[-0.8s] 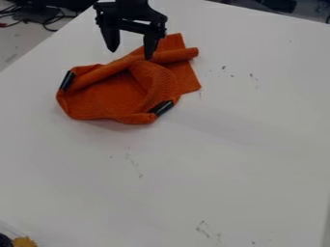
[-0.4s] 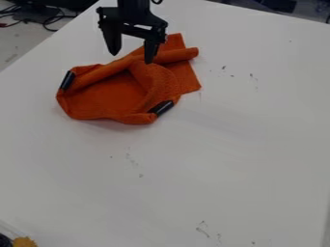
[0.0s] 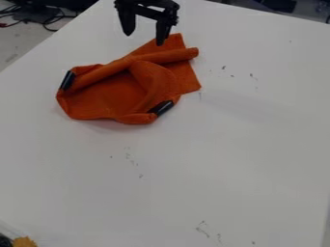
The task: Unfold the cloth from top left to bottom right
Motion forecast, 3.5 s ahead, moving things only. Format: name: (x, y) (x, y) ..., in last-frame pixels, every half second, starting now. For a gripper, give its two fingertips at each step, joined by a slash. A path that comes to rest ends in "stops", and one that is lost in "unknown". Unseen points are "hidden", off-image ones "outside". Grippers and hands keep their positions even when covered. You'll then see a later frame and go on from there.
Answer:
orange cloth: (130, 85) (130, 85) (130, 85) (130, 85) (130, 82) (136, 93) (146, 114) (154, 132)
black robot gripper: (128, 35)/(159, 45) (147, 70)/(182, 81) (152, 95)/(185, 105) (150, 100)/(172, 106) (154, 89)/(166, 92) (159, 103)/(170, 105) (166, 133)/(182, 136) (172, 157)/(191, 161)

